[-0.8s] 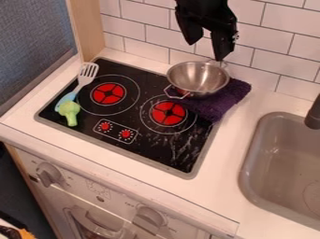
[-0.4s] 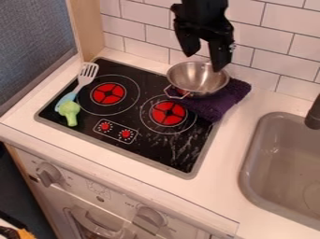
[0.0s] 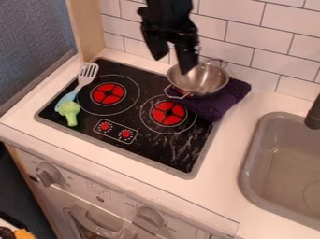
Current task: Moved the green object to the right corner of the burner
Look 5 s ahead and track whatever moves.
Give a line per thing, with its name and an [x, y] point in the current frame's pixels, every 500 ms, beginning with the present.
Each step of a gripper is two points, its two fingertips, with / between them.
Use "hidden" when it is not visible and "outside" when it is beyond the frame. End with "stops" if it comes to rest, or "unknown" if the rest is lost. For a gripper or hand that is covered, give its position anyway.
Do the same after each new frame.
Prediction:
green toy broccoli: [70, 112] [70, 112] [70, 112] [70, 112] [68, 111] [69, 111] [70, 113] [117, 115] [164, 117] [187, 126] [193, 139]
black robot gripper: [159, 59]/[184, 74] [101, 64]/[129, 78] [66, 82]/[94, 98] [56, 98]/[83, 113] [54, 110]/[77, 122] [57, 109]/[77, 120] [58, 110]/[78, 122] [105, 111]/[126, 125] [152, 113]/[174, 128] [172, 123]/[197, 138] [175, 138]/[203, 155]

